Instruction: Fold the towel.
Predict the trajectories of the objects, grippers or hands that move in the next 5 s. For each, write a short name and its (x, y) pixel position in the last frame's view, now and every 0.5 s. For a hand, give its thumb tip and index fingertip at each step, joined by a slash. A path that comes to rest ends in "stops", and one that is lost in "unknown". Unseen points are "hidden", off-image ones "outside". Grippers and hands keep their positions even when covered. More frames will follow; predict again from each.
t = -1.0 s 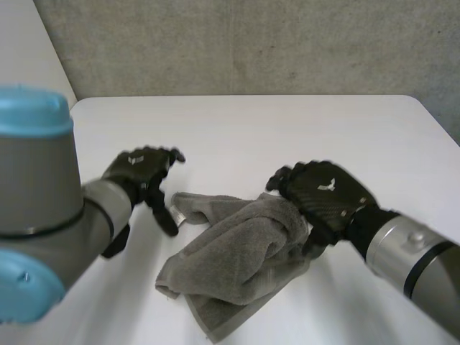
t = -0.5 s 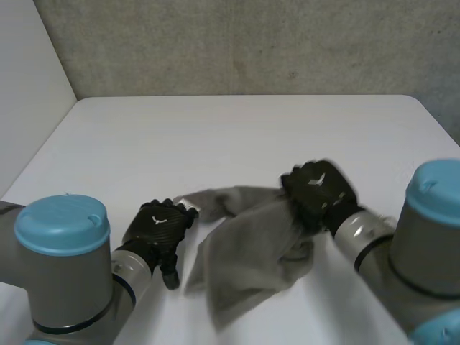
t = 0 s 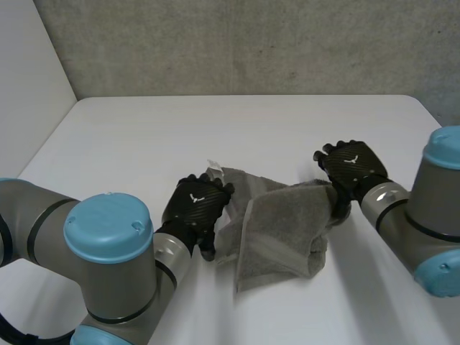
gray towel: (275, 226) (270, 229) (264, 230) (316, 203) (312, 209) (310, 177) (284, 213) (273, 227) (272, 227) stops
left robot hand: (209, 257)/(231, 188) (222, 260)/(244, 194) (224, 234)/(236, 184) (234, 260)/(249, 189) (278, 262)/(297, 191) (226, 157)/(231, 128) (180, 188)/(185, 160) (163, 201)/(166, 172) (159, 203)/(163, 173) (156, 205)/(161, 175) (146, 190)/(152, 163)
right robot hand: (339, 218)/(316, 157) (330, 270)/(296, 194) (286, 292)/(259, 248) (364, 212)/(345, 180) (354, 227)/(336, 198) (372, 162)/(351, 134) (364, 190)/(332, 147) (321, 210)/(284, 157) (295, 217)/(272, 173) (297, 208)/(284, 182) (335, 191)/(324, 167)

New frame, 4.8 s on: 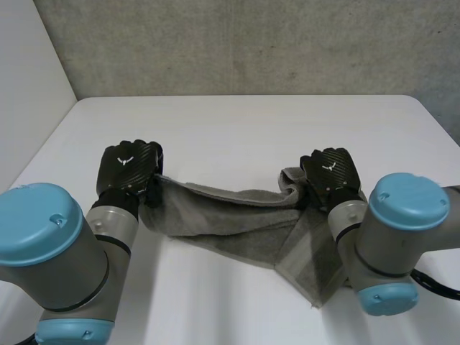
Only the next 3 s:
gray towel: (272, 226) (269, 220) (247, 131) (232, 131) (234, 179) stops
left robot hand: (153, 203)/(158, 175) (136, 169)/(142, 145) outside (111, 204)/(116, 176) stops
right robot hand: (313, 204)/(303, 177) (369, 171)/(354, 153) outside (375, 210)/(359, 193) (371, 221)/(355, 199) (372, 210)/(360, 175) (365, 220)/(350, 172)

